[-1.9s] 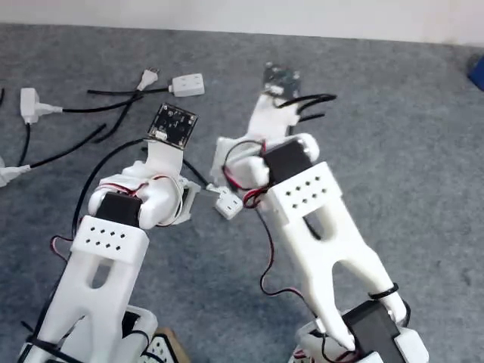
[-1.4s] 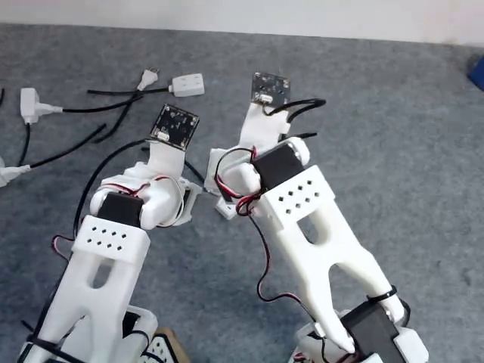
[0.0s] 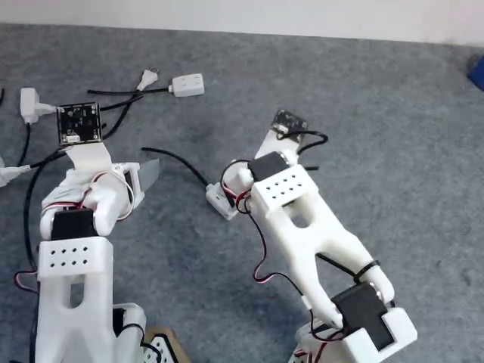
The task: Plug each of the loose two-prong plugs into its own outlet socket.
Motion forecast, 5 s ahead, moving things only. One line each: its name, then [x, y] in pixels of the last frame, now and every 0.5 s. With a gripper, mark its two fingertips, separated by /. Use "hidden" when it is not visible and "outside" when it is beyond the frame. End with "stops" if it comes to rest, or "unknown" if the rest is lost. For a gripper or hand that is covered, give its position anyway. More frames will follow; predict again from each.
white outlet socket with black cord: [225, 200] [225, 200] [224, 200] [223, 200] [222, 201] [219, 203] [209, 206] [200, 208] [198, 209] stops
white two-prong plug with black cord: hidden hidden hidden hidden [237, 194] [234, 196] [222, 200] [211, 203] stops
left gripper: [159, 160]/[154, 163] [159, 160]/[154, 163] [159, 159]/[154, 163] [159, 159]/[154, 163] [160, 159]/[154, 163] [160, 159]/[154, 163] [157, 159]/[152, 163] [154, 159]/[148, 163] [152, 160]/[147, 163] [151, 160]/[145, 163] [161, 177]/[151, 172]
right gripper: [234, 204]/[244, 195] [238, 199]/[248, 191] [237, 197]/[247, 191] [235, 196]/[245, 191] [233, 195]/[244, 191] [230, 198]/[240, 193] [218, 202]/[228, 197] [206, 203]/[219, 197] [203, 197]/[222, 190] [200, 191]/[225, 182] [219, 202]/[255, 189]

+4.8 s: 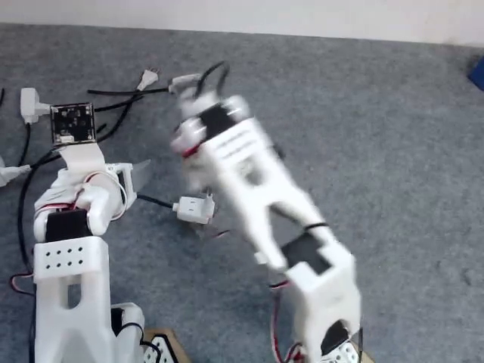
white outlet socket with black cord: [194, 209] [194, 209] [194, 209] [195, 210] [197, 204] [199, 194] hidden hidden hidden [18, 190] [18, 190]
white two-prong plug with black cord: [209, 204] [209, 207] [209, 209] [208, 209] [209, 200] [209, 188] hidden hidden hidden [5, 173] [5, 173]
left gripper: [150, 160]/[144, 163] [178, 202]/[163, 186] [201, 237]/[179, 203] [195, 236]/[186, 199] [190, 222]/[189, 191] [189, 213]/[189, 184] outside outside outside [125, 125]/[106, 102] [130, 132]/[113, 112]
right gripper: [198, 188]/[227, 178] [250, 224]/[296, 205] [290, 251]/[353, 225] [287, 247]/[356, 222] stops

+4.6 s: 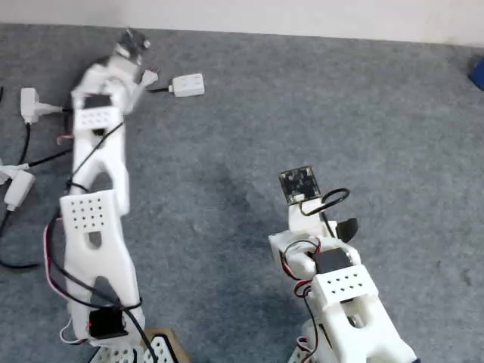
white outlet socket with black cord: [18, 190] [18, 190] [20, 192] [34, 195] [29, 196] [16, 194] [11, 194] stops
white two-prong plug with black cord: [5, 173] [5, 173] [8, 175] [25, 174] [24, 175] [5, 179] hidden hidden hidden hidden hidden
white outlet socket with black cord: [187, 85] [183, 92] [181, 106] hidden [184, 108] [184, 108] [184, 108] [184, 108] [183, 108] [182, 107] [213, 118]
white two-prong plug with black cord: [148, 79] hidden hidden hidden [141, 90] [141, 90] [141, 90] [141, 90] hidden hidden [141, 91]
white outlet socket with plug inserted: [32, 105] [35, 106] [54, 114] [108, 132] [100, 119] hidden hidden hidden hidden hidden hidden
left gripper: [125, 125]/[106, 102] [131, 133]/[115, 114] [143, 140]/[135, 129] [163, 134]/[155, 127] [87, 125]/[79, 121] outside outside [95, 113]/[72, 106] [113, 128]/[96, 118] [137, 145]/[126, 133] [170, 157]/[163, 148]

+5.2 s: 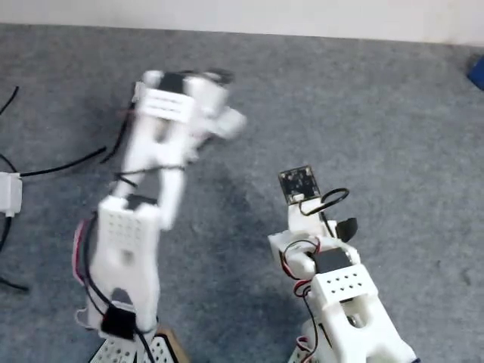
white outlet socket with black cord: [228, 124] [231, 210] [188, 245] [188, 250] stops
white two-prong plug with black cord: [141, 91] [141, 91] [141, 91] [141, 91] [141, 91] [141, 91] [141, 91] [142, 91] [148, 91] [163, 94] [239, 124]
left gripper: [184, 160]/[178, 154] [182, 243]/[177, 237] [132, 294]/[119, 278] [134, 266]/[110, 243] [120, 184]/[98, 174] [118, 138]/[93, 135] [125, 125]/[99, 121] [132, 124]/[110, 120] [141, 123]/[126, 120] [153, 124]/[146, 122] [220, 152]/[214, 147]
right gripper: [286, 248]/[355, 222] [294, 245]/[365, 224] [295, 244]/[366, 225] [295, 244]/[366, 225] [293, 245]/[364, 223] [290, 245]/[361, 222] [290, 246]/[360, 222] [290, 246]/[360, 222] [290, 246]/[360, 222] [290, 246]/[360, 222] [300, 252]/[370, 226]

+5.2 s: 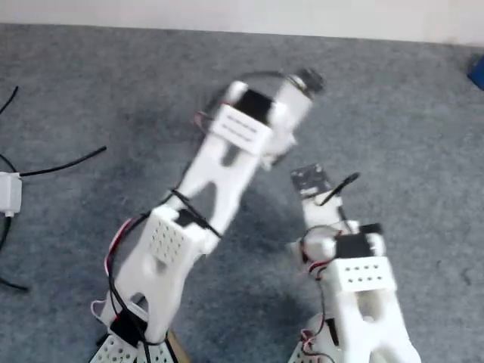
white two-prong plug with black cord: [286, 144] hidden hidden hidden [277, 279] hidden hidden hidden hidden hidden hidden
left gripper: [262, 169]/[257, 164] [257, 240]/[253, 234] [221, 224]/[211, 216] [184, 208]/[169, 197] [153, 202]/[130, 189] [106, 225]/[76, 212] [90, 237]/[58, 225] stops
right gripper: [306, 256]/[377, 228] [367, 278]/[420, 253] [341, 283]/[393, 248] [315, 287]/[366, 243] [289, 299]/[318, 242] [285, 298]/[276, 237] [282, 298]/[273, 240] [279, 299]/[274, 245] [279, 296]/[278, 248] [278, 293]/[279, 260] [271, 290]/[274, 273]

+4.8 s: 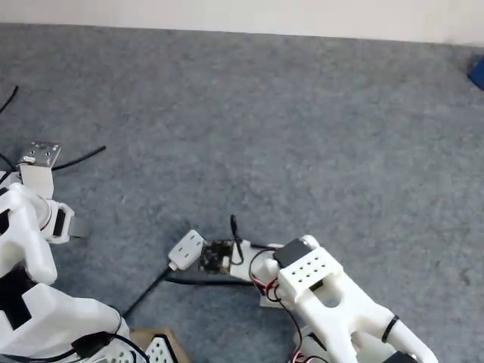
white outlet socket with black cord: [187, 250] [186, 250] [181, 204] stops
white two-prong plug with black cord: hidden hidden hidden [267, 171] [249, 168] [227, 164] [204, 160] [203, 173] [201, 185] [209, 180] [217, 174]
left gripper: [88, 237]/[57, 227] [88, 237]/[57, 227] [86, 234]/[56, 223] [109, 190]/[80, 177] [142, 194]/[111, 177] [176, 211]/[140, 191] [209, 228]/[170, 204] [206, 224]/[170, 203] [203, 220]/[170, 203] [199, 213]/[168, 202] [194, 205]/[166, 201]
right gripper: [275, 292]/[278, 271] [265, 287]/[268, 277] [250, 236]/[259, 229] [260, 189]/[271, 185] [244, 179]/[256, 175] [222, 176]/[234, 172] [200, 172]/[212, 168] [199, 185]/[210, 180] [197, 197]/[208, 191] [205, 192]/[216, 187] [213, 188]/[224, 181]

